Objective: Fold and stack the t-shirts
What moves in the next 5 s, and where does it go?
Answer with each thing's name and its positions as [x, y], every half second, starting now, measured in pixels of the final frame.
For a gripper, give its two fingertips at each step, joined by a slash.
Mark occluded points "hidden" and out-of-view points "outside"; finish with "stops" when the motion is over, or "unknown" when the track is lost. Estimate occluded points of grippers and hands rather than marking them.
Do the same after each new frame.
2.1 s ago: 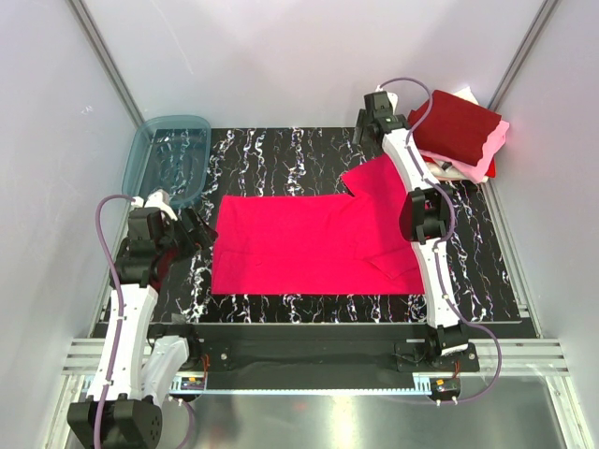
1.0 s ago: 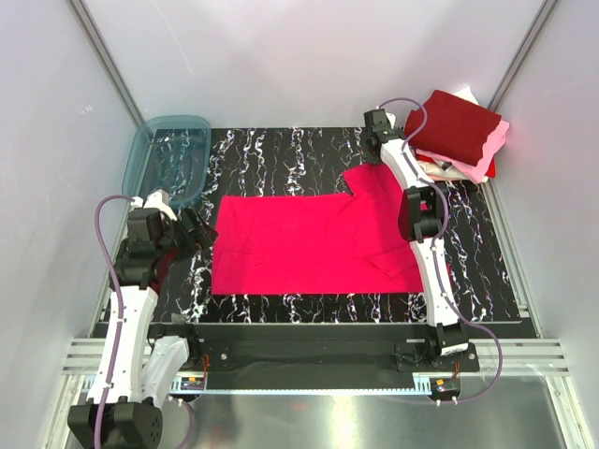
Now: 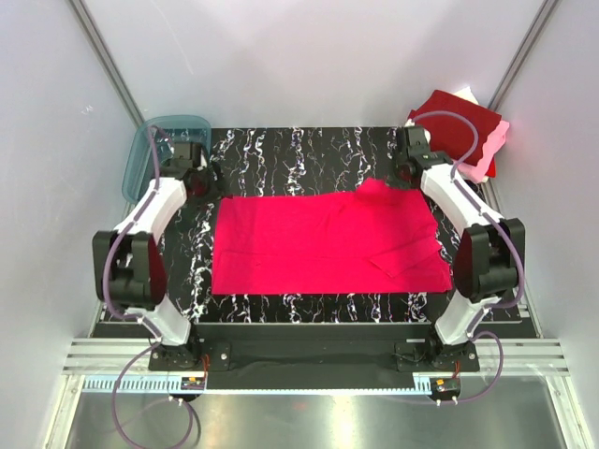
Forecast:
bright pink-red t-shirt: [331, 241] [329, 245] [328, 246] [328, 246] [329, 247] [329, 248] [329, 254] stops
robot's left gripper: [209, 207]/[231, 197] [218, 204]/[237, 197] [222, 203]/[238, 197] [222, 200]/[239, 194] [231, 197]/[231, 197] [229, 206]/[229, 206] [223, 213]/[223, 213] [220, 206]/[220, 206] [217, 223]/[217, 223] [196, 233]/[220, 225] [229, 242]/[247, 238]
robot's right gripper: [391, 185]/[391, 185] [388, 203]/[388, 203] [385, 210]/[385, 210] [386, 210]/[386, 210] [387, 211]/[387, 211] [396, 207]/[396, 207] [409, 230]/[409, 230] [413, 236]/[413, 236] [416, 245]/[416, 245] [405, 248]/[428, 271] [383, 253]/[406, 271]

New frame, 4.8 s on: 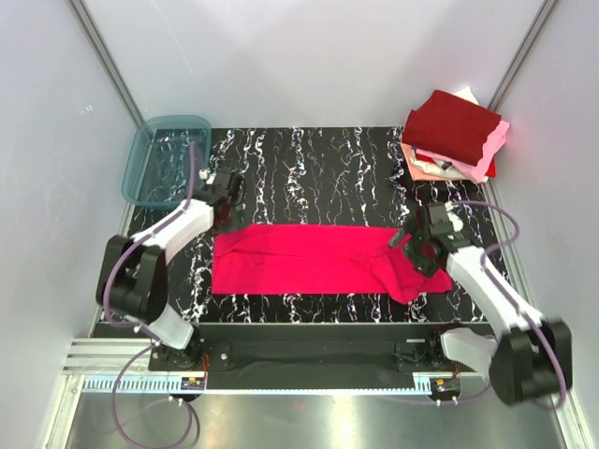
bright pink-red t-shirt: [330, 260] [322, 250] [313, 249] [304, 249] [306, 242] [309, 237] stops
robot's left gripper: [219, 233]/[239, 228] [236, 243]/[249, 241] [249, 294]/[263, 293] [300, 335]/[314, 334] [280, 350]/[305, 349] [264, 334]/[292, 331] [262, 318]/[284, 313] [262, 327]/[281, 322] stops
robot's right gripper: [391, 247]/[413, 267] [368, 229]/[390, 242] [339, 181]/[356, 190] [295, 169]/[309, 178] [306, 148]/[319, 159] [312, 124]/[333, 134] [341, 199]/[361, 207] [350, 315]/[369, 321] [333, 319]/[353, 324] [338, 318]/[338, 318] [346, 299]/[346, 299]

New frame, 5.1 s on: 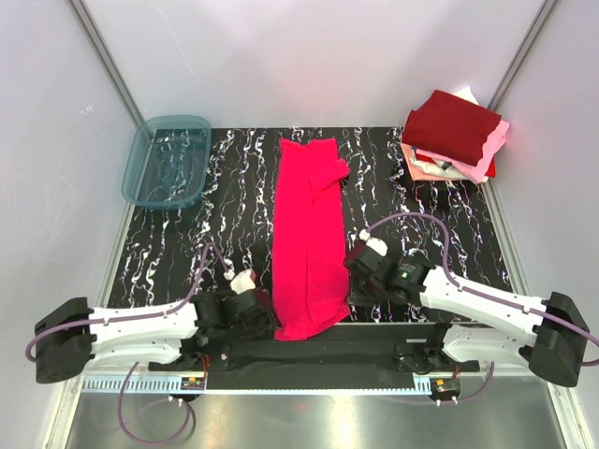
bright pink-red t-shirt: [310, 238] [312, 238] [314, 239] [313, 221] [313, 208] [313, 205] stops
robot's left gripper: [265, 329]/[281, 324] [280, 328]/[286, 326] [289, 322]/[289, 322] [285, 273]/[285, 273] [280, 234]/[280, 234] [278, 224]/[278, 224] [280, 217]/[280, 217] [280, 213]/[282, 212] [265, 191]/[276, 188] [274, 216]/[281, 215] [286, 217]/[293, 216]
robot's right gripper: [347, 301]/[347, 301] [353, 309]/[353, 309] [355, 310]/[355, 310] [351, 260]/[351, 260] [351, 222]/[351, 222] [349, 217]/[349, 217] [351, 212]/[351, 212] [346, 207]/[348, 207] [348, 188]/[367, 194] [340, 219]/[343, 219] [341, 225]/[344, 225]

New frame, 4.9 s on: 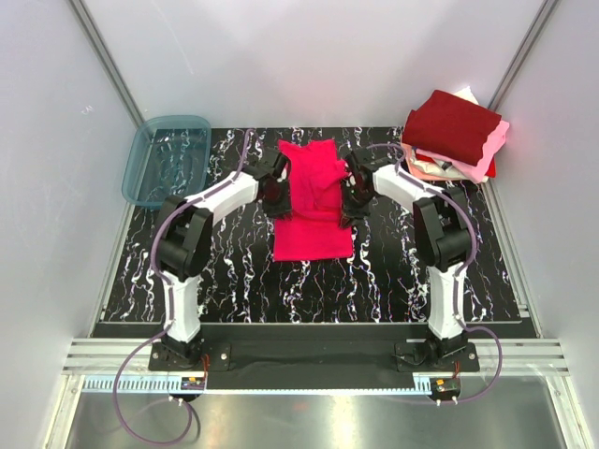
bright pink-red t-shirt: [313, 202] [313, 202] [313, 202] [313, 202] [313, 202] [316, 224] [321, 253] [322, 256] [320, 241] [320, 229] [318, 232]
robot's left gripper: [285, 218]/[292, 217] [288, 192]/[296, 191] [261, 227]/[278, 224] [268, 258]/[281, 254] [276, 257]/[287, 252] [287, 259]/[287, 259] [301, 308]/[301, 308] [292, 294]/[292, 294] [279, 251]/[280, 251] [270, 191]/[296, 183] [253, 207]/[281, 199]
robot's right gripper: [341, 226]/[344, 227] [339, 192]/[344, 193] [344, 222]/[365, 227] [342, 250]/[357, 257] [342, 249]/[349, 252] [345, 253]/[345, 253] [353, 299]/[353, 299] [361, 285]/[361, 285] [358, 240]/[358, 240] [343, 172]/[368, 182] [353, 191]/[375, 203]

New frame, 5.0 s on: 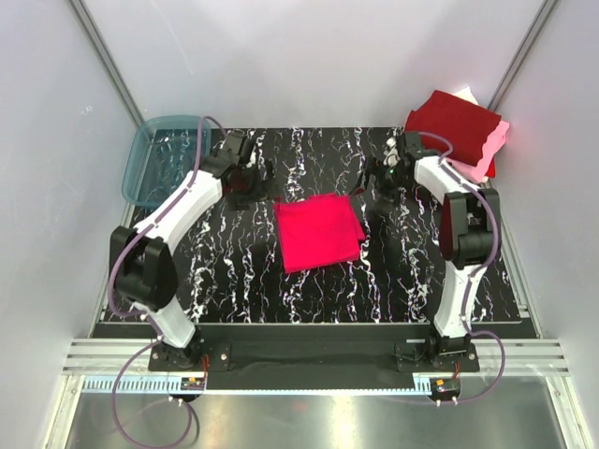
bright pink-red t-shirt: [318, 232] [318, 232] [315, 231] [306, 227] [299, 226] [325, 205] [371, 158] [401, 128] [434, 99] [450, 113] [455, 115]
robot's left gripper: [250, 208]/[279, 200] [255, 214]/[281, 209] [264, 213]/[287, 209] [255, 211]/[278, 205] [255, 208]/[279, 201] [220, 215]/[250, 209] [211, 253]/[241, 249] stops
robot's right gripper: [351, 194]/[373, 206] [344, 203]/[361, 216] [340, 207]/[356, 220] [322, 212]/[337, 222] [318, 221]/[320, 223] [343, 196]/[344, 197] [378, 131]/[381, 132] [405, 107]/[407, 108] [460, 83]/[461, 84] [478, 113]/[479, 115] [483, 115]/[489, 135]

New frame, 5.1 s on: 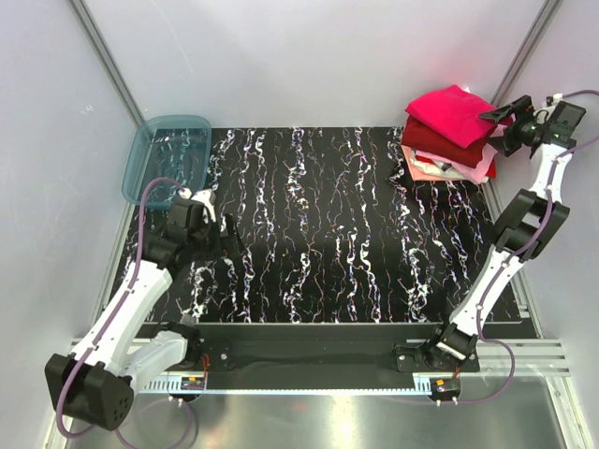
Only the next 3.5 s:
robot's left gripper: [213, 252]/[243, 248] [212, 249]/[242, 246] [207, 247]/[238, 243] [180, 237]/[213, 231] [170, 246]/[200, 237] [178, 224]/[207, 219] [185, 220]/[216, 218] [185, 220]/[215, 217]
robot's right gripper: [483, 114]/[489, 137] [508, 91]/[518, 120] [367, 184]/[390, 196] [340, 244]/[361, 250] [327, 249]/[349, 252] [329, 248]/[350, 251] [332, 246]/[353, 250] [337, 245]/[357, 249]

